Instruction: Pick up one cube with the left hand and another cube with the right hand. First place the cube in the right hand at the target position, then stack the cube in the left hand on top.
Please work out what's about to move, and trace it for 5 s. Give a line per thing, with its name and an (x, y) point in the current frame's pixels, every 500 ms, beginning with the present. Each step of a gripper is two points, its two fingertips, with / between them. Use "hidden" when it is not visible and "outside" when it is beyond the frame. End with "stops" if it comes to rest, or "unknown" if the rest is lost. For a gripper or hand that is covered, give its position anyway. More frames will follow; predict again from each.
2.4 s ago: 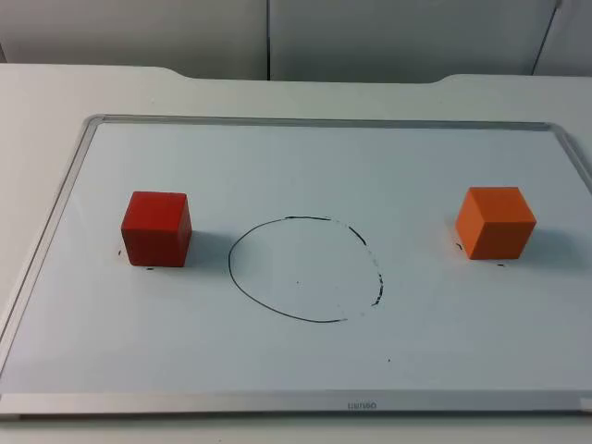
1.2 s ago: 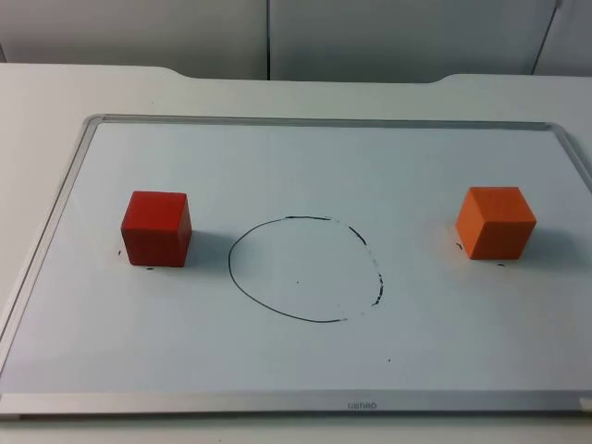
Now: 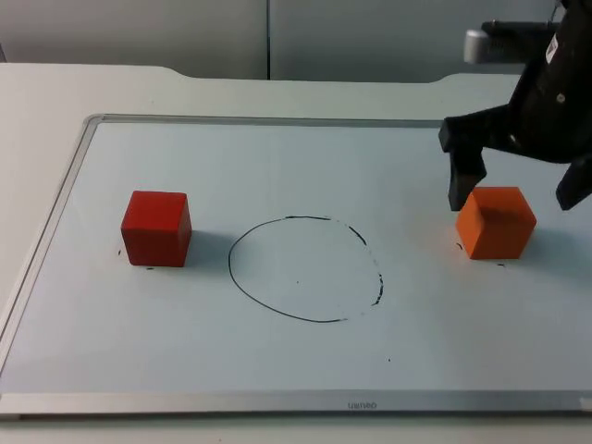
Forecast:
orange cube: (495, 223) (503, 202) (512, 182) (538, 115) hidden hidden hidden hidden hidden hidden hidden
left gripper: outside outside outside outside outside outside outside (110, 202)/(220, 216) (113, 220)/(220, 230) (120, 229)/(216, 237) (119, 220)/(187, 233)
right gripper: (455, 207)/(563, 205) (467, 196)/(560, 191) (480, 184)/(557, 178) (511, 123)/(573, 115) outside outside outside outside outside outside outside

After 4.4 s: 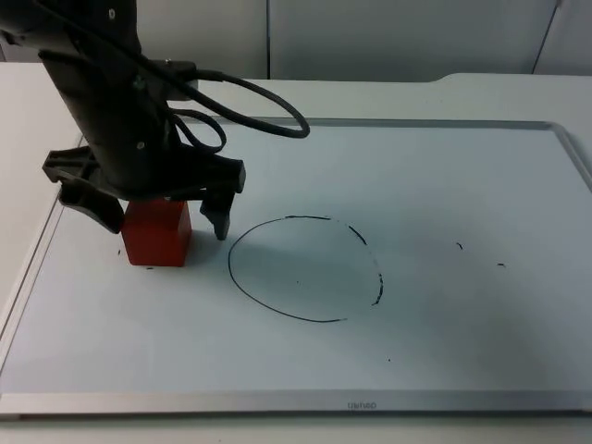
red cube: (156, 228) (160, 231) (117, 197) (76, 148) (34, 100) (0, 61) stops
orange cube: hidden hidden hidden hidden hidden (353, 141) (325, 214) (312, 238) (311, 247) stops
left gripper: (117, 229)/(222, 237) (129, 228)/(193, 239) (80, 184)/(160, 209) (51, 128)/(105, 159) (23, 72)/(50, 110) (0, 27)/(7, 69) (0, 23)/(11, 65) (0, 22)/(15, 63) (0, 21)/(16, 63) (0, 21)/(16, 63) (0, 24)/(26, 66)
right gripper: outside outside outside outside outside (330, 160)/(382, 125) (305, 234)/(350, 200) (293, 259)/(337, 224) (291, 266)/(336, 232) (278, 259)/(345, 216) outside

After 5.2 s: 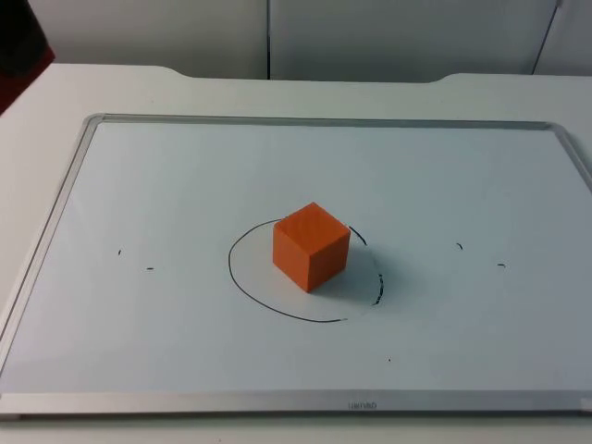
red cube: (0, 63) (93, 110) (248, 128) (273, 177) (294, 186) (307, 197) (309, 209) stops
left gripper: (0, 26)/(31, 68) (57, 79)/(151, 117) (215, 100)/(294, 143) (245, 155)/(307, 194) (266, 167)/(327, 206) (279, 178)/(339, 218) (280, 190)/(339, 229) (281, 192)/(339, 232) (289, 171)/(368, 213) outside outside

